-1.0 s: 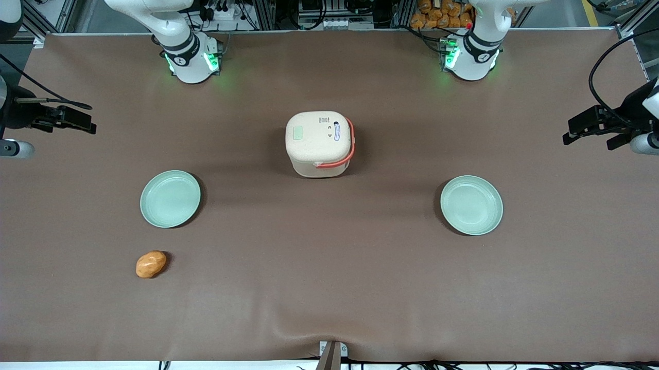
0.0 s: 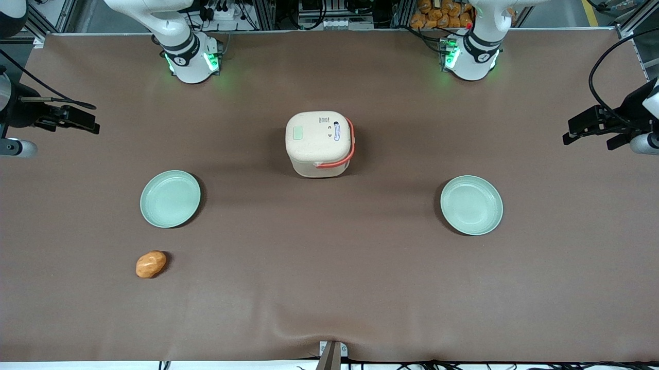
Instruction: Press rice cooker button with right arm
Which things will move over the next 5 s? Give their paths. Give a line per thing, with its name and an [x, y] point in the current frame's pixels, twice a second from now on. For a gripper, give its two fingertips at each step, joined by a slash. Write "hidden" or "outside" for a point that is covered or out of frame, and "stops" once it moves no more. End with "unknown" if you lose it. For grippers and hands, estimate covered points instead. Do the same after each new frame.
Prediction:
gripper: [58, 128]/[98, 130] [96, 128]/[137, 125] [182, 129]/[217, 122] [245, 129]/[250, 128] [275, 128]/[275, 128] [287, 129]/[288, 129] [295, 127]/[295, 126] [297, 129]/[297, 129] [298, 130]/[298, 130] [294, 133]/[302, 131] [271, 139]/[302, 132]

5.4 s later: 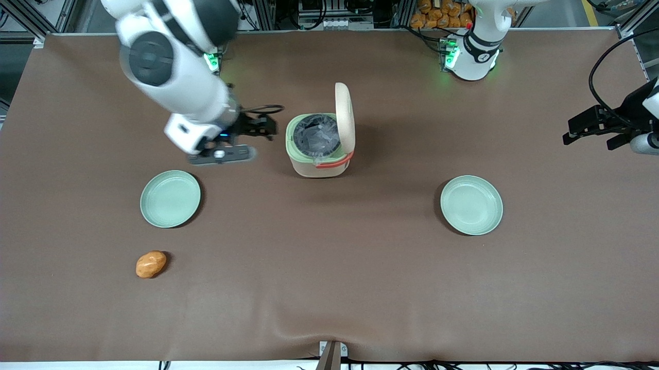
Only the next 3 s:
gripper: [234, 141]/[270, 137] [146, 138]/[183, 139] [83, 143]/[124, 143] [55, 145]/[97, 146] [54, 136]/[95, 139] [51, 134]/[91, 137] [42, 131]/[82, 136]

